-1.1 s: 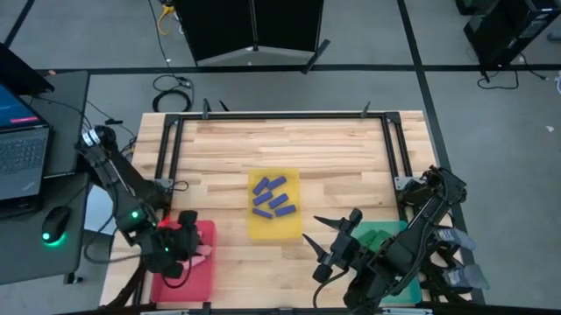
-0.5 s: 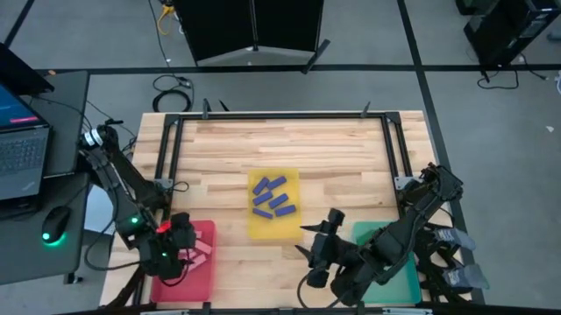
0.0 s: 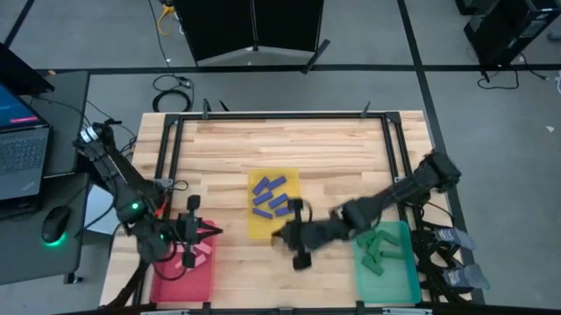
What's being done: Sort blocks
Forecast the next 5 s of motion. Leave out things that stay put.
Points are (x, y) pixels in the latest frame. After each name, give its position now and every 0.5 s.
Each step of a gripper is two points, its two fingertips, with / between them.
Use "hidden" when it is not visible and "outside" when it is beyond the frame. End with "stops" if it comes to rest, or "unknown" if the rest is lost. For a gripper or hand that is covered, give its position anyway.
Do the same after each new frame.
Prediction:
robot's left gripper: (223, 230)/(223, 231) (223, 200)/(223, 200) (218, 188)/(218, 188) (221, 188)/(221, 188) stops
robot's right gripper: (273, 236)/(273, 236) (319, 199)/(319, 199) (346, 192)/(346, 192) (353, 193)/(353, 193) (353, 201)/(353, 200) stops

